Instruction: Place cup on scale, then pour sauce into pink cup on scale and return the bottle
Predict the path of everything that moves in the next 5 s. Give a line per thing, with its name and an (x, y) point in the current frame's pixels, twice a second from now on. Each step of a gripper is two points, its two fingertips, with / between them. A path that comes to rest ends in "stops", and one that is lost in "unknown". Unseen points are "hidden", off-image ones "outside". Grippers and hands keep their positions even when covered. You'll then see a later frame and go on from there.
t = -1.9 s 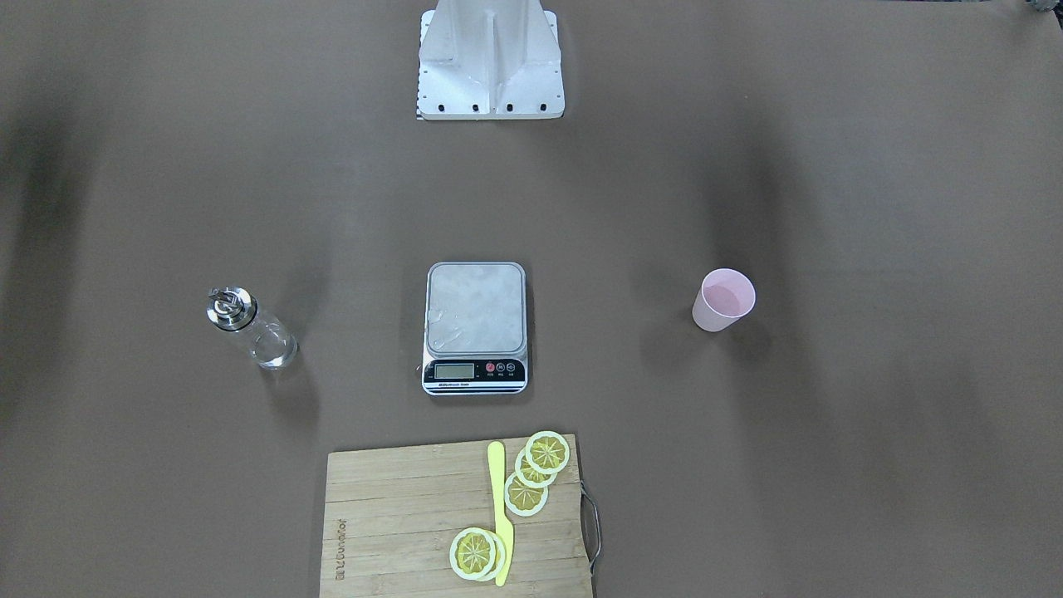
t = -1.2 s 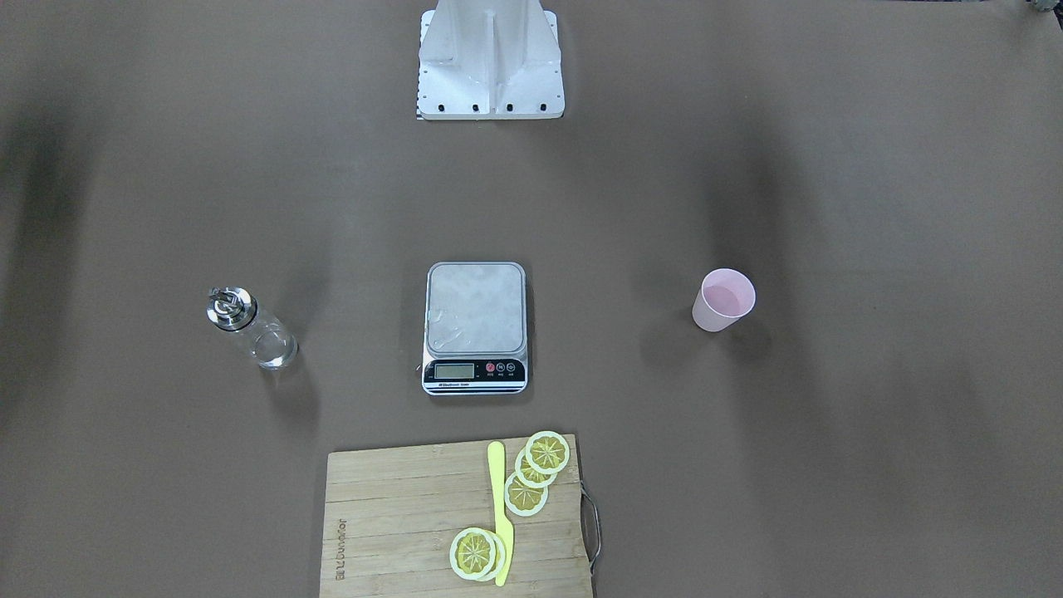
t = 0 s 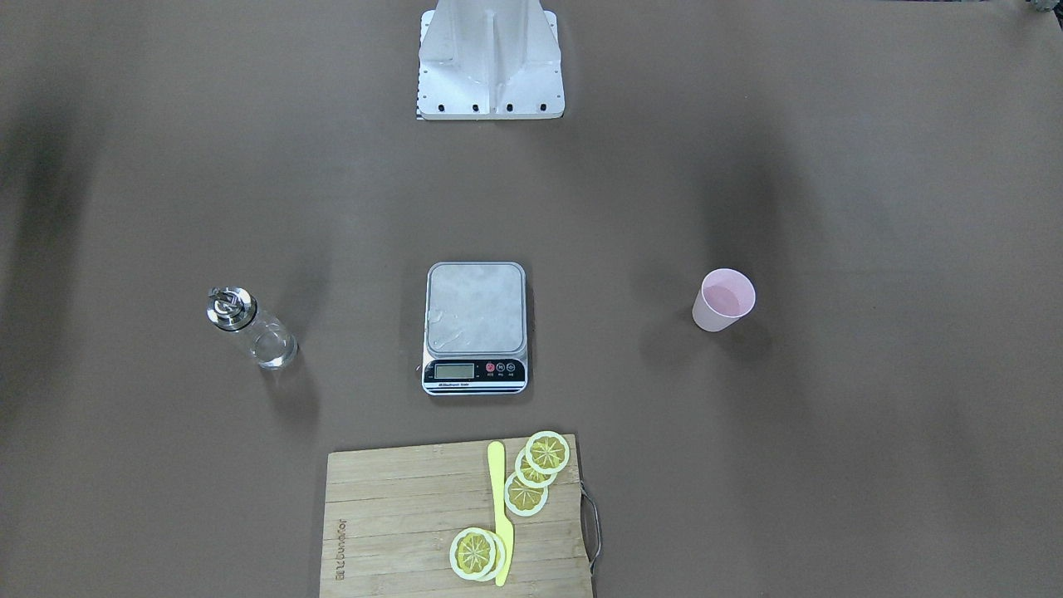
robot's left gripper: outside outside outside outside outside outside/(1061, 222) (930, 237)/(872, 245) (821, 278)/(768, 286) (782, 292)/(730, 300) (759, 296)/(726, 301) (738, 289)/(737, 289)

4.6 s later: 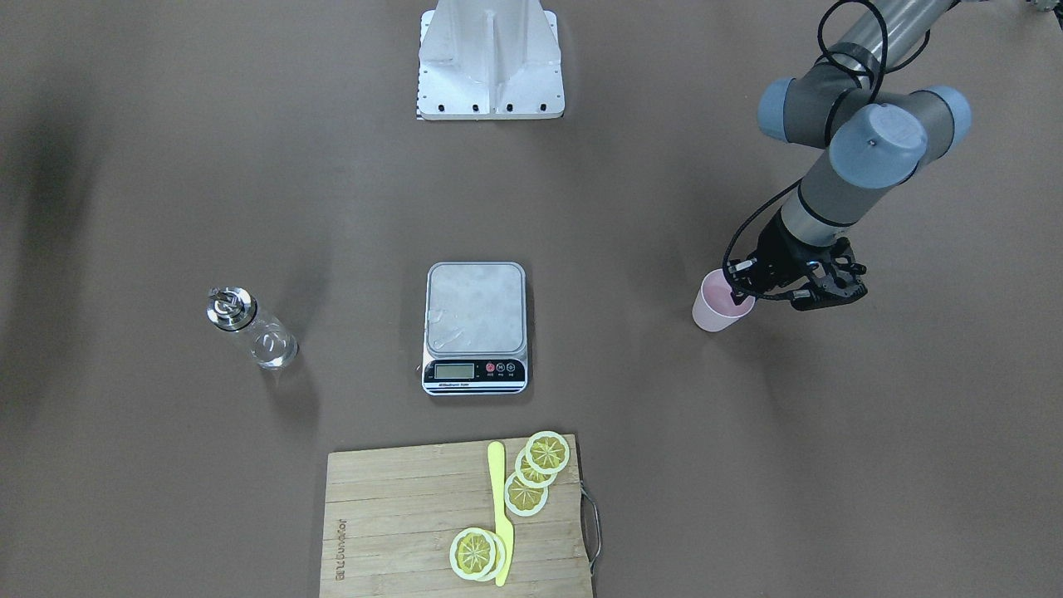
pink cup: (723, 301) (696, 293) (665, 286) (599, 289) (533, 292) (473, 294) stops
robot's left gripper: (750, 297)/(730, 300) (741, 287)/(740, 287) (685, 278)/(683, 278) (564, 256)/(562, 256) (494, 281)/(492, 282) (496, 284)/(495, 285) (498, 285)/(497, 286) (520, 264)/(475, 284) (589, 218)/(531, 238) (615, 212)/(555, 232) (642, 219)/(583, 240)
robot's right gripper: outside outside outside outside outside outside outside outside outside (6, 174)/outside (90, 166)/outside

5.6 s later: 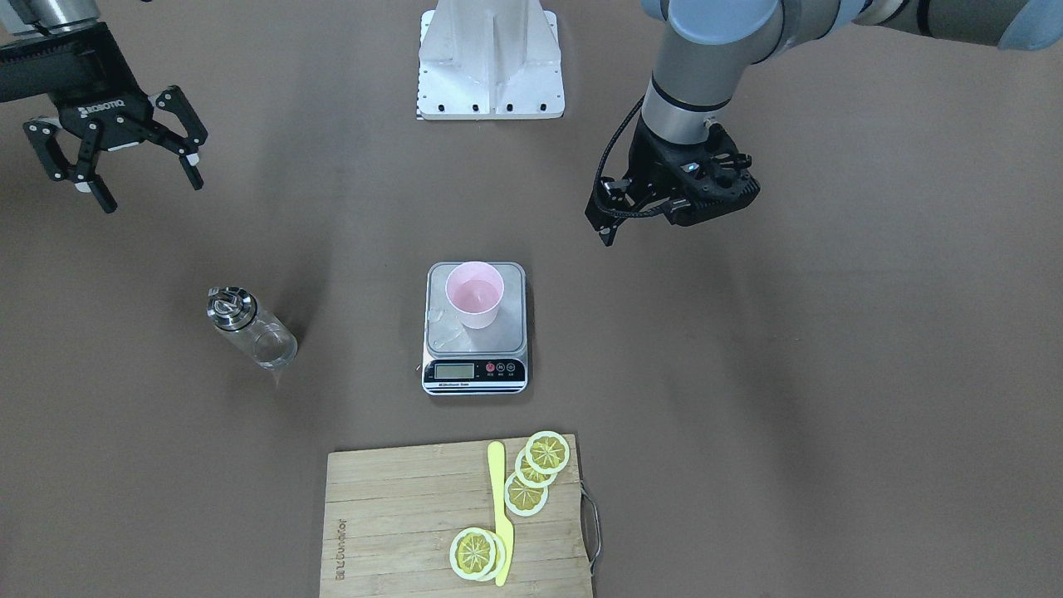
clear glass bottle with metal spout: (254, 329) (254, 329) (254, 329) (254, 329) (254, 329) (254, 329) (254, 329) (250, 331) (239, 336) (234, 340) (262, 327)
robot's left gripper: (667, 222)/(608, 241) (672, 224)/(613, 243) (675, 227)/(615, 247) (675, 228)/(616, 248) (675, 229)/(616, 249) (676, 229)/(616, 249) (677, 231)/(618, 251) (677, 232)/(618, 252) (677, 232)/(617, 252) (678, 233)/(619, 253) (709, 248)/(645, 265)
robot's right gripper: (198, 189)/(118, 209) (265, 197)/(191, 213) (283, 230)/(214, 245) (277, 263)/(215, 278) (290, 286)/(223, 300) (280, 304)/(211, 317) (281, 321)/(212, 333) (282, 330)/(216, 341) (273, 341)/(224, 350) (246, 362)/(192, 373) (229, 369)/(168, 380)

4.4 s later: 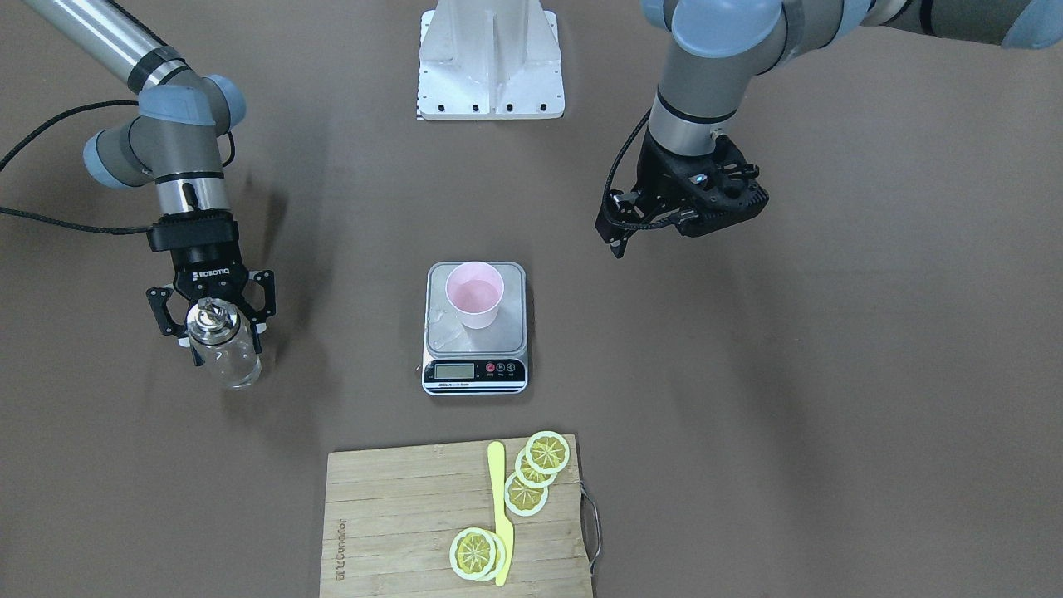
clear glass bottle with metal spout: (226, 344) (254, 330) (283, 317) (307, 304) (319, 293) (330, 297) (340, 309) (349, 311) (357, 302) (354, 300) (347, 302)
robot's left gripper: (678, 233)/(618, 253) (692, 241)/(630, 259) (782, 274)/(715, 286) (875, 295)/(807, 303) (897, 299)/(829, 308) (899, 301)/(831, 311) stops
robot's right gripper: (255, 353)/(203, 363) (232, 370)/(173, 382) (262, 357)/(206, 362) (327, 317)/(283, 314) (329, 306)/(299, 295) (321, 316)/(303, 303) (338, 333)/(326, 321) (339, 331)/(333, 315) (342, 324)/(340, 307) (340, 321)/(341, 303) (342, 322)/(332, 303)

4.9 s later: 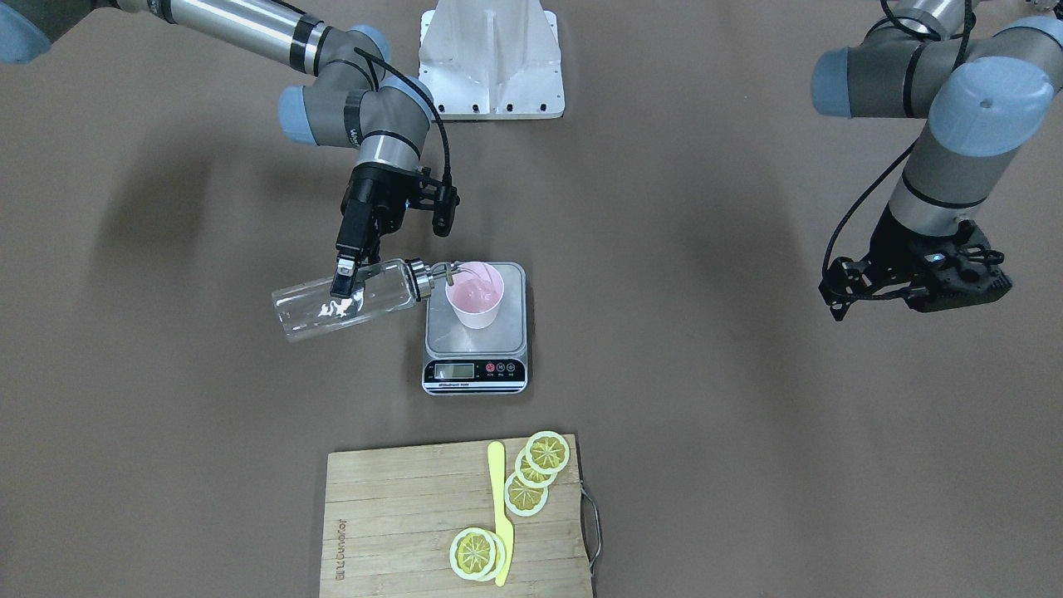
clear glass bottle with metal spout: (352, 299) (327, 315) (301, 330) (276, 346) (237, 358) (199, 370) (172, 379) stops
robot's right gripper: (342, 322)/(335, 302) (353, 326)/(328, 310) (340, 342)/(299, 333) (295, 366)/(240, 367) (236, 369)/(179, 374) (210, 381)/(157, 386) (201, 390)/(150, 394) (204, 390)/(151, 394) (211, 378)/(141, 383) (209, 312)/(144, 322) (126, 276)/(55, 288)

